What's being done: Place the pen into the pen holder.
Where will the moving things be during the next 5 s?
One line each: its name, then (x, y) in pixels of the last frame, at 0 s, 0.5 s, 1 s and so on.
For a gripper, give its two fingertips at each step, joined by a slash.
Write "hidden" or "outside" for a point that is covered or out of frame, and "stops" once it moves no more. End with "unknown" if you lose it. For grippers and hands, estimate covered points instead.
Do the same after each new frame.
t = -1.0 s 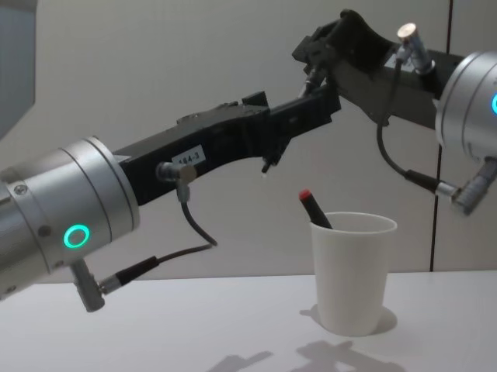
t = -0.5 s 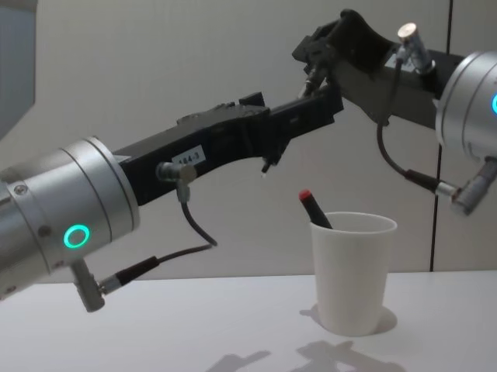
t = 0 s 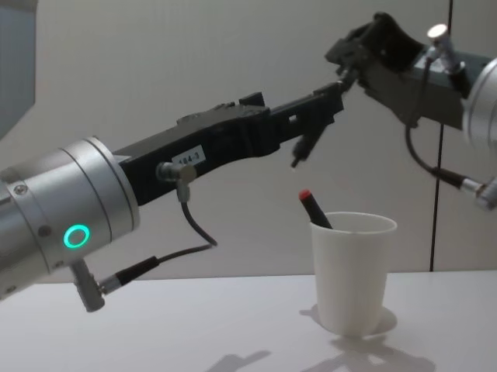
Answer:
black pen with silver tip: (332, 102) (375, 103) (385, 110) (370, 119) (361, 130) (356, 161) (350, 225) (348, 252) stops
left gripper: (335, 98)/(253, 105) (335, 98)/(253, 105) (335, 98)/(253, 105) (335, 98)/(253, 105) (335, 98)/(253, 105) (335, 98)/(253, 105) (335, 98)/(253, 105) (335, 98)/(253, 105) (327, 111)/(247, 114) (314, 134)/(236, 130) (291, 162)/(215, 148)
right gripper: (339, 61)/(351, 50) (381, 67)/(393, 56) (382, 80)/(395, 71) (362, 90)/(375, 87) (350, 106)/(363, 107) (343, 139)/(357, 140) (324, 150)/(363, 144) (312, 154)/(372, 144) (326, 158)/(396, 148) (356, 163)/(428, 155) (390, 178)/(463, 169)

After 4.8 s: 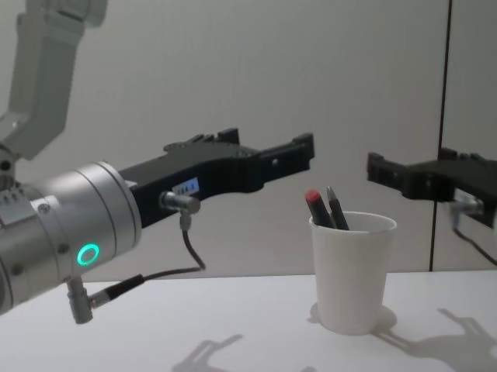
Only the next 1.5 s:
left gripper: (307, 147)/(230, 139) (267, 183)/(193, 162) (247, 191)/(173, 165) (247, 191)/(173, 165)
right gripper: (374, 167)/(447, 159) (415, 195)/(488, 184) (430, 207)/(495, 196) (430, 207)/(495, 196)

